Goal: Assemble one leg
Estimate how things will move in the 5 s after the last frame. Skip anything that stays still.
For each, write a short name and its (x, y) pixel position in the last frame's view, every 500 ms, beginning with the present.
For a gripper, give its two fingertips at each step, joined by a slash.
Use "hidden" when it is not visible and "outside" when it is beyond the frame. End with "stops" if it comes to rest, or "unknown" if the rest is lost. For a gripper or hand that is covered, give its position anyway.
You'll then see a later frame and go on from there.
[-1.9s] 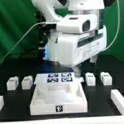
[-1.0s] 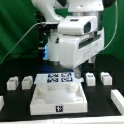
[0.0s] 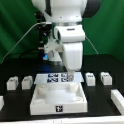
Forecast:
white square tabletop: (59, 99) (59, 99) (59, 99) (59, 101) (60, 101) (67, 102) (88, 105) (93, 107) stops
gripper: (70, 79)/(66, 72) (60, 89)/(58, 81) (60, 94)/(59, 86) (59, 90)/(59, 89) (59, 90)/(59, 89) (60, 90)/(60, 89) (86, 93)/(86, 92) (87, 95)/(87, 94) (88, 98)/(86, 90) (89, 100)/(85, 90) (89, 96)/(86, 87)

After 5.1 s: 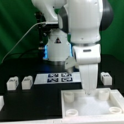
gripper: (90, 91)/(89, 82) (98, 77)/(107, 70) (98, 76)/(114, 71) (99, 76)/(115, 71) (99, 76)/(115, 71) (102, 73)/(120, 70) (104, 74)/(121, 71) (102, 74)/(119, 73) (101, 75)/(118, 73) (100, 76)/(116, 75) (103, 76)/(113, 75)

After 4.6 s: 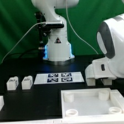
white table leg with tags: (106, 78) (108, 78) (109, 77) (110, 74) (112, 57) (114, 52) (112, 51) (120, 51) (123, 53) (121, 60) (118, 67)
gripper: (100, 77)/(116, 75) (104, 76)/(113, 75) (105, 76)/(112, 75) (106, 73)/(113, 72) (107, 56)/(115, 54) (109, 53)/(117, 51) (108, 54)/(116, 52) (117, 53)/outside (119, 54)/outside (108, 70)/(118, 68) (110, 70)/(121, 68)

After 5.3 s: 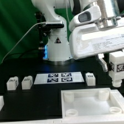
white table leg with tags: (117, 68) (116, 79) (117, 88) (115, 92) (115, 94) (116, 96) (116, 97) stops
gripper: (111, 70)/(121, 68) (108, 78)/(119, 76) (110, 90)/(121, 87) (108, 94)/(118, 91) (109, 98)/(120, 95) (109, 98)/(119, 96) (109, 99)/(120, 97) (105, 100)/(123, 96) (103, 100)/outside (102, 96)/outside (101, 79)/outside

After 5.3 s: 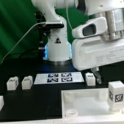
white table leg with tags: (116, 98) (116, 98) (116, 98) (116, 98) (116, 98) (114, 98) (112, 98) (111, 97) (111, 97) (113, 97) (119, 96)
gripper: (105, 82)/outside (107, 84)/outside (107, 88)/outside (103, 93)/outside (110, 92)/(121, 89) (109, 91)/(121, 91) (107, 90)/(117, 92) (107, 90)/(115, 93) (107, 90)/(115, 93) (109, 89)/(115, 93) (122, 88)/(123, 93)

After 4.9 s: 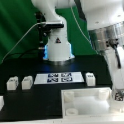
white table leg with tags: (119, 96) (118, 96) (118, 97) (118, 97) (117, 97) (117, 97) (116, 98) (116, 98) (116, 98) (116, 98) (115, 98)
gripper: (121, 88)/(123, 93) (121, 87)/outside (111, 84)/outside (107, 87)/outside (113, 88)/outside (117, 88)/outside (123, 90)/outside (123, 88)/outside (111, 89)/outside (107, 92)/outside (114, 92)/outside

